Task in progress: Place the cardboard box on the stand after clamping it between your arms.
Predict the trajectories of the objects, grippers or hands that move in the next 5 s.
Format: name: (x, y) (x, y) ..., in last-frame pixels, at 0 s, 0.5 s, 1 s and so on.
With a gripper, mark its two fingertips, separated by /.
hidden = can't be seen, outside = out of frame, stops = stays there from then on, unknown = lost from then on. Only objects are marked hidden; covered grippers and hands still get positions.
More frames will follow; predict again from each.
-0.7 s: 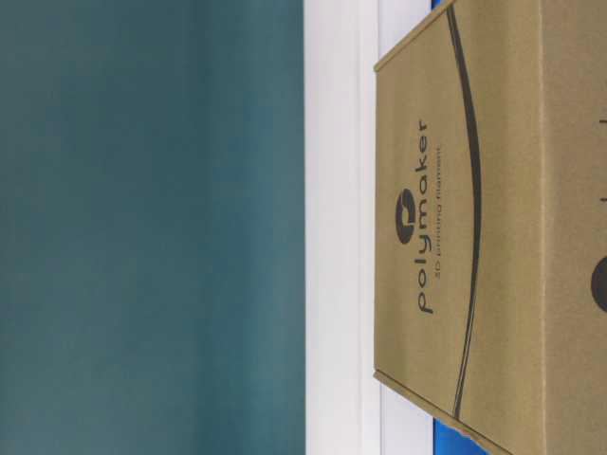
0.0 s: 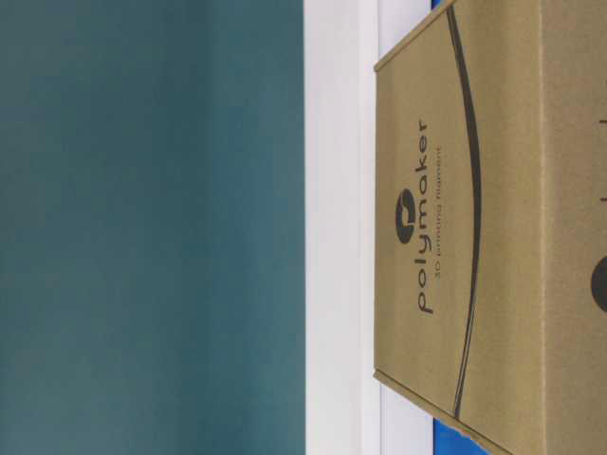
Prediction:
brown cardboard box: (512, 222) (512, 222) (512, 222) (512, 222) (512, 223) (502, 224) (447, 225) (234, 220) (269, 214) (283, 208) (291, 214)
left gripper: outside outside outside (456, 448)/(470, 453) (467, 413)/(503, 444) (453, 409)/(488, 440) (395, 405)/(426, 439) (186, 402)/(196, 441) (226, 393)/(237, 425) (241, 391)/(256, 437) (264, 382)/(286, 412)
right gripper: outside outside outside outside (469, 27)/(498, 0) (456, 31)/(485, 3) (405, 31)/(431, 4) (219, 19)/(233, 0) (245, 31)/(261, 0) (265, 57)/(284, 17) (266, 78)/(289, 38)

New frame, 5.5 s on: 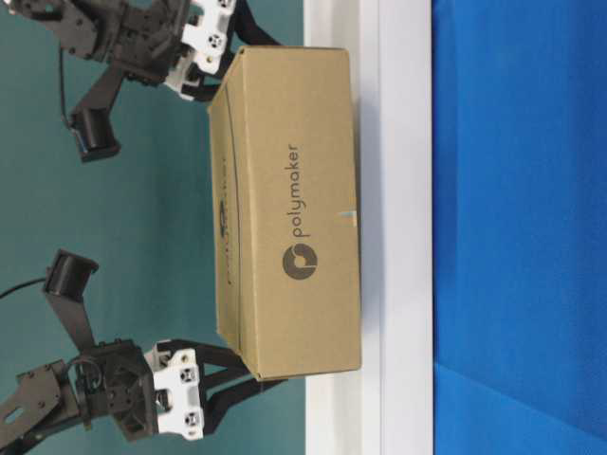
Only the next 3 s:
brown cardboard box: (286, 212) (286, 215) (297, 213) (301, 210) stops
left gripper: (268, 366)/(287, 379) (261, 354)/(270, 363) (276, 351)/(287, 358) (280, 345)/(289, 352) (274, 348)/(281, 355) (247, 376)/(254, 383) (217, 416)/(224, 424)
right gripper: (275, 87)/(296, 57) (281, 94)/(305, 74) (290, 100)/(311, 76) (298, 100)/(318, 74) (294, 94)/(317, 71) (272, 58)/(295, 43) (244, 14)/(258, 4)

